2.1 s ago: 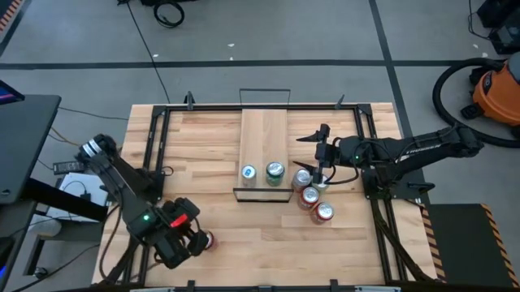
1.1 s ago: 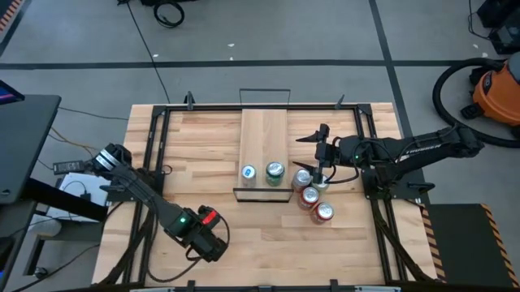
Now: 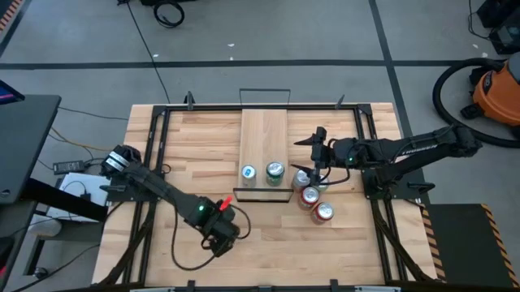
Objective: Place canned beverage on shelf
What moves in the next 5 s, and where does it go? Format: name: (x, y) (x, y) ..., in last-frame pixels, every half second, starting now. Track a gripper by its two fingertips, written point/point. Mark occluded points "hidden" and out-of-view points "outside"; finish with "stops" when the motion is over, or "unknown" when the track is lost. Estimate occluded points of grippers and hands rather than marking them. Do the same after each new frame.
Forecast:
dark red soda can: hidden (236, 195) (248, 159) (250, 148) (249, 145) (250, 153) stops
robot's left gripper: (210, 224)/(219, 240) (229, 194)/(231, 214) (240, 146)/(241, 166) (242, 119)/(243, 137) (248, 132)/(246, 147) (251, 141)/(248, 156) (250, 142)/(247, 158) (249, 144)/(247, 159) (250, 145)/(247, 160) (250, 144)/(247, 162) (245, 143)/(242, 162)
robot's right gripper: (291, 165)/(294, 144) (296, 164)/(301, 143) (298, 166)/(303, 146) stops

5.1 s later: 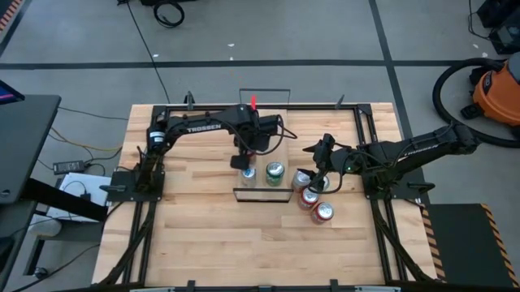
robot's left gripper: (246, 142)/(242, 161) (249, 136)/(247, 156) (245, 114)/(246, 135) (244, 121)/(245, 141) (245, 126)/(246, 146) (246, 116)/(247, 137) (264, 155)/(260, 180) (260, 176)/(255, 200) (250, 178)/(250, 205) (243, 178)/(246, 204) (241, 181)/(244, 206)
robot's right gripper: (297, 169)/(303, 150) (297, 169)/(303, 150) (297, 169)/(303, 150) (297, 169)/(303, 150) (297, 169)/(303, 150) (300, 170)/(305, 151) (313, 183)/(315, 164) (323, 211)/(322, 191) (323, 221)/(325, 201) stops

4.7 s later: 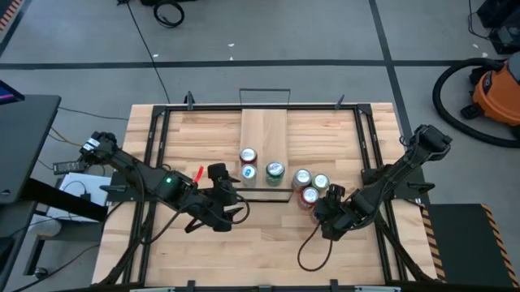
bright red soda can: (322, 213) (323, 205) (323, 196) (324, 187) (300, 159) (281, 145) (279, 145) stops
robot's left gripper: (241, 180)/(244, 206) (241, 181)/(244, 206) (241, 181)/(244, 206) (241, 179)/(244, 204) (237, 169)/(240, 193) (239, 158)/(240, 182) (229, 146)/(232, 169) (217, 131)/(225, 153) (216, 131)/(225, 153) (220, 137)/(227, 159) (228, 143)/(232, 163)
robot's right gripper: (320, 222)/(323, 203) (320, 222)/(323, 204) (328, 224)/(329, 207) (325, 195)/(327, 176) (300, 164)/(305, 146) (280, 151)/(282, 135) (279, 149)/(281, 135) (277, 154)/(279, 140) (275, 158)/(278, 141) (277, 150)/(280, 132) (279, 134)/(282, 114)

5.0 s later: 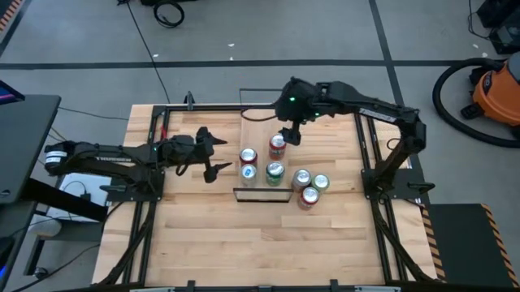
light green can: (319, 185) (319, 185) (319, 185) (319, 185) (319, 185) (319, 185) (319, 185) (319, 185) (316, 169) (311, 143) (297, 127)
robot's left gripper: (228, 143)/(232, 163) (231, 147)/(235, 166) (239, 151)/(242, 170) (240, 146)/(245, 163) (240, 149)/(244, 166) (232, 142)/(237, 160) (229, 139)/(235, 157) stops
robot's right gripper: (279, 134)/(282, 114) (285, 135)/(291, 115) (291, 138)/(296, 118) (291, 139)/(297, 120) (297, 149)/(303, 130) (311, 174)/(315, 156) (320, 191)/(320, 171) (320, 194)/(319, 176) (321, 185)/(322, 169) (314, 153)/(322, 139) (291, 131)/(301, 118)

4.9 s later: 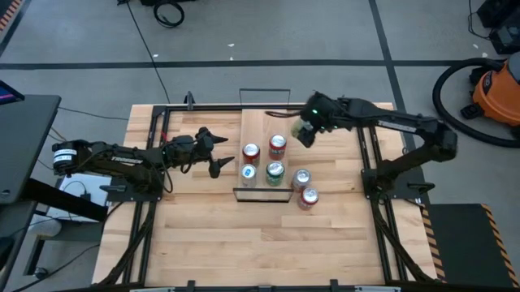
light green can: (301, 128) (281, 124) (278, 123) (278, 123) (279, 123) (279, 124) (279, 125) stops
robot's right gripper: (298, 132)/(308, 120) (278, 128)/(287, 116) (274, 128)/(283, 116) (275, 128)/(285, 116) (274, 122)/(284, 109) (274, 112)/(284, 98) (273, 118)/(280, 108) (273, 121)/(279, 111) (273, 125)/(279, 115) (290, 136)/(294, 124) (297, 161)/(297, 145)

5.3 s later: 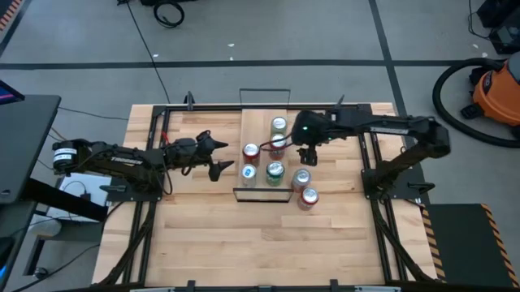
robot's right gripper: (297, 152)/(299, 136) (291, 152)/(294, 138) (289, 153)/(289, 139) (282, 156)/(283, 143) (283, 162)/(283, 148) (289, 153)/(289, 138) (281, 155)/(279, 138) (276, 156)/(270, 136) (275, 156)/(269, 137) (274, 152)/(272, 137) (273, 152)/(276, 138)

